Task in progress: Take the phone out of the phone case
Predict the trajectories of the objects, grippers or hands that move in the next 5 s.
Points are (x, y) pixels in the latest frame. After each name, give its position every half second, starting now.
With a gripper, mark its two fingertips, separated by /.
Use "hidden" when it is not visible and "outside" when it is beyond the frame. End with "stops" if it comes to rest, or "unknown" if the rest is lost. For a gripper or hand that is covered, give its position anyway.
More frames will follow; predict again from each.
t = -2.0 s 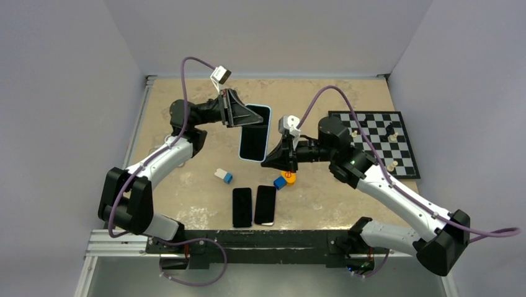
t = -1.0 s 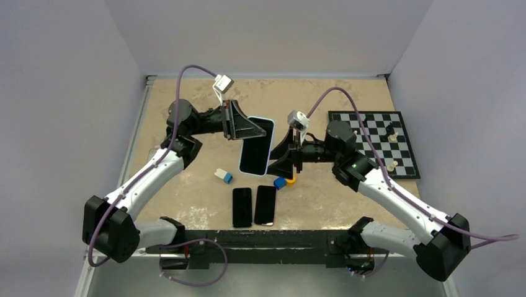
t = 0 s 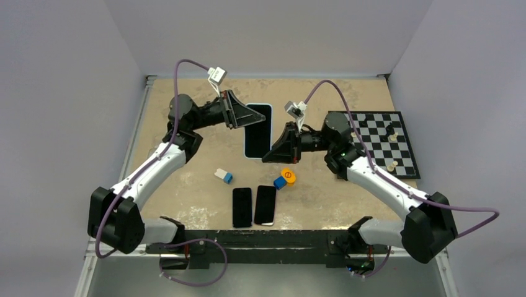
black phone: (258, 131) (252, 110) (249, 96) (247, 86) (248, 85) (249, 84) (248, 81) stops
light blue phone case: (258, 131) (252, 110) (249, 96) (247, 86) (248, 85) (249, 84) (248, 81) stops
robot's left gripper: (265, 115)/(265, 116) (261, 97)/(261, 96) (259, 83)/(258, 82) (260, 77)/(260, 75) (263, 79)/(263, 77) (256, 67)/(255, 66) (255, 66)/(254, 65) stops
robot's right gripper: (262, 158)/(262, 157) (256, 137)/(256, 135) (254, 123)/(255, 120) (246, 113)/(247, 109) (259, 102)/(261, 97) (261, 114)/(263, 107) (261, 104)/(261, 102) (259, 101)/(260, 100) (258, 97)/(258, 97) (258, 111)/(260, 108) (260, 107)/(258, 101)

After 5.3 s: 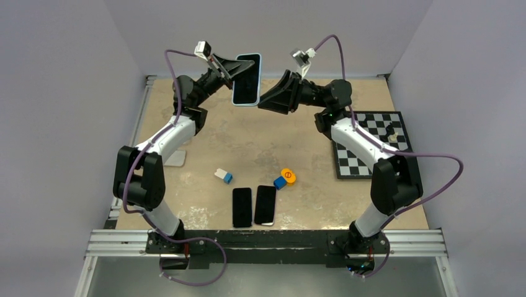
black phone: (247, 80) (245, 79) (237, 77) (232, 68) (244, 73) (245, 62) (246, 63) (246, 63) (240, 61) (236, 66) (241, 72)
light blue phone case: (247, 80) (245, 79) (237, 77) (232, 68) (244, 73) (245, 62) (246, 63) (246, 63) (240, 61) (236, 66) (241, 72)
robot's left gripper: (255, 63)/(254, 61) (254, 63)/(253, 61) (245, 62)/(244, 60) (233, 54)/(232, 52) (248, 57)/(247, 55) (243, 42)/(242, 41) (243, 42)/(242, 41) (244, 46)/(242, 45) (237, 45)/(236, 43) (233, 50)/(232, 48) (246, 55)/(245, 54)
robot's right gripper: (258, 105)/(257, 100) (255, 102)/(255, 101) (251, 98)/(251, 96) (249, 86)/(250, 85) (256, 102)/(261, 93) (246, 104)/(251, 90) (244, 96)/(249, 83) (243, 91)/(248, 80) (241, 88)/(242, 86) (240, 91)/(240, 89) (253, 108)/(259, 100)

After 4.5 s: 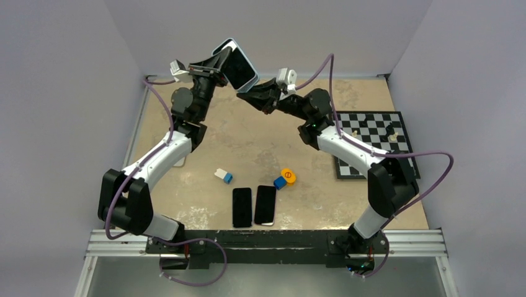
black phone: (236, 66) (241, 71) (246, 77) (247, 82) (249, 84) (250, 83) (250, 82) stops
light blue phone case: (236, 66) (241, 71) (246, 77) (247, 82) (249, 84) (250, 83) (250, 82) stops
robot's left gripper: (233, 50)/(232, 48) (246, 56)/(245, 55) (249, 58)/(248, 57) (253, 64)/(253, 64) (255, 65)/(254, 65) (257, 64)/(257, 63) stops
robot's right gripper: (240, 91)/(240, 89) (249, 108)/(255, 99) (271, 118)/(274, 114) (268, 109)/(268, 106) (265, 106)/(266, 104) (265, 105)/(266, 103) (264, 107)/(265, 105) (265, 107)/(267, 103) (266, 106)/(267, 103) (265, 106)/(266, 102) (258, 101)/(260, 99)

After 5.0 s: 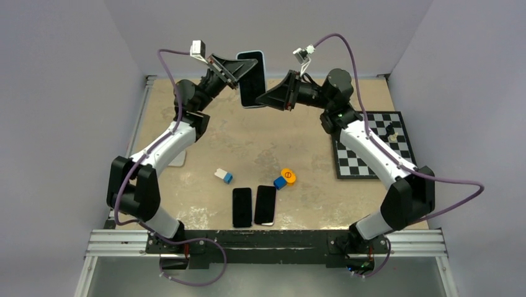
black phone: (252, 79) (255, 82) (257, 85) (258, 88) (257, 88) (255, 97) (259, 111) (263, 125) (270, 143) (279, 165) (288, 187)
light blue phone case: (252, 79) (255, 82) (257, 85) (258, 88) (257, 88) (250, 93) (221, 101) (192, 108) (180, 115) (184, 121) (188, 127)
robot's left gripper: (258, 62)/(258, 61) (252, 81)/(250, 78) (246, 106)/(246, 109) (248, 113)/(249, 116) (249, 103)/(251, 105) (238, 101)/(239, 101) (192, 115)/(193, 114) (179, 123)/(179, 122) (178, 119)/(177, 107) (178, 127)/(177, 110) (212, 111)/(222, 99)
robot's right gripper: (256, 99)/(257, 97) (256, 99)/(256, 99) (263, 107)/(263, 107) (264, 109)/(264, 109) (261, 109)/(261, 109) (259, 120)/(259, 120) (263, 136)/(263, 136) (271, 145)/(271, 145) (274, 150)/(274, 150) (278, 157)/(279, 157) (295, 200)/(295, 200)

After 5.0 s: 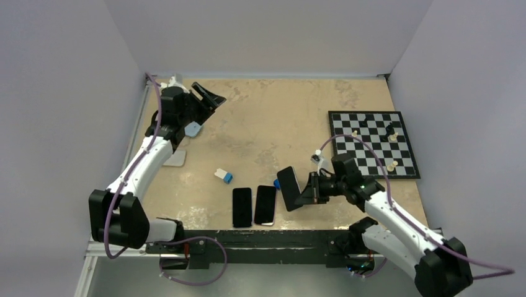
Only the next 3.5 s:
black phone: (289, 189) (301, 211) (289, 204) (287, 205) stops
robot's left gripper: (213, 110)/(223, 99) (211, 101)/(223, 94) (211, 101)/(223, 94) (212, 101)/(223, 94) (213, 101)/(224, 95) (214, 102)/(225, 95) (214, 102)/(225, 95) (196, 96)/(212, 93)
robot's right gripper: (296, 202)/(296, 202) (306, 224)/(306, 225) (294, 217)/(294, 217) (291, 218)/(294, 220) (288, 215)/(294, 219) (284, 219)/(292, 222) (282, 214)/(296, 215) (291, 174)/(310, 172)

